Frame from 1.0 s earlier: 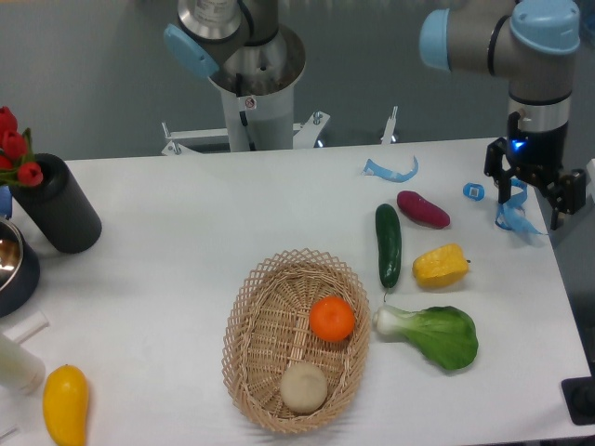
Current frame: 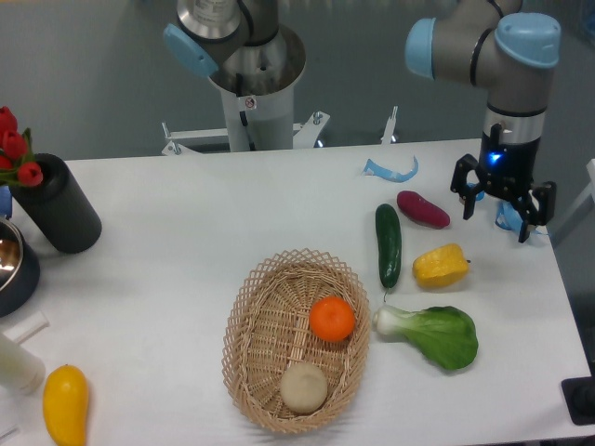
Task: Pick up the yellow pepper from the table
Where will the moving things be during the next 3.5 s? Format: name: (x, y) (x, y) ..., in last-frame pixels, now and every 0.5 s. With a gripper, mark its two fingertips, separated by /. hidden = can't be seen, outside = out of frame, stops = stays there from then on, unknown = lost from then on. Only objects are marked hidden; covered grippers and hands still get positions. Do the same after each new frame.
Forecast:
yellow bell pepper: (441, 266) (441, 266) (441, 266) (439, 265) (434, 263) (436, 264) (438, 269) (415, 282)
gripper: (520, 239)/(468, 219) (507, 245)/(467, 218) (483, 258)/(452, 224) (464, 268)/(436, 233) (457, 274)/(430, 238) (451, 268)/(439, 252) (464, 270)/(456, 264) (442, 288)/(427, 283)

